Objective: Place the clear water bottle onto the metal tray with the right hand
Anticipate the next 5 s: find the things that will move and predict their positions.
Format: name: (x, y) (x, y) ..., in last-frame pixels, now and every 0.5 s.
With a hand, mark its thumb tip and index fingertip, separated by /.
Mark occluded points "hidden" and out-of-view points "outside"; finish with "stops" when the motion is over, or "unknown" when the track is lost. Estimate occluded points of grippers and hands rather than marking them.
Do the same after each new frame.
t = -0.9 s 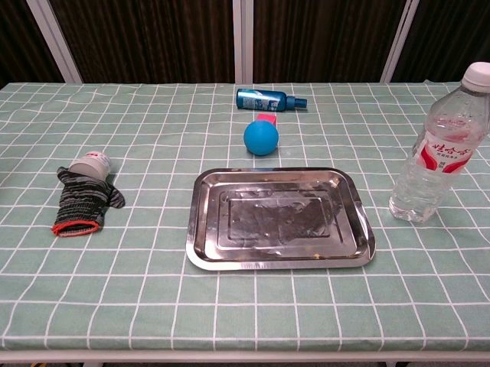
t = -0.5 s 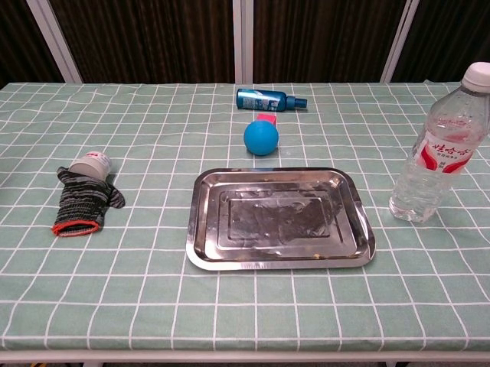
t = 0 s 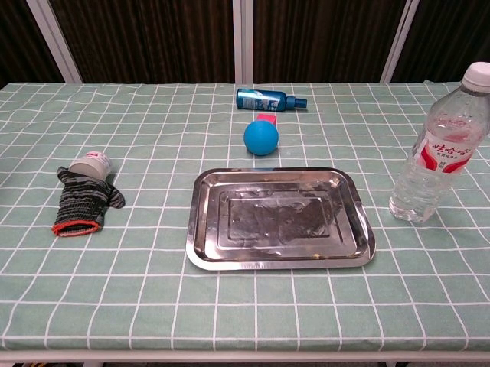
clear water bottle: (442, 149) (442, 149) (440, 133) (431, 53) (431, 55) (419, 55) (385, 58) (367, 60) (405, 56) (382, 94) (317, 145)
right robot hand: outside (461, 176)/(457, 136) (411, 160)/(412, 96) (395, 70)/(410, 27) (393, 72)/(411, 35) (382, 72)/(399, 37) (348, 75)/(366, 41) (329, 81)/(349, 45) (365, 76)/(383, 40) (345, 117)/(357, 79) (285, 170)/(289, 130)

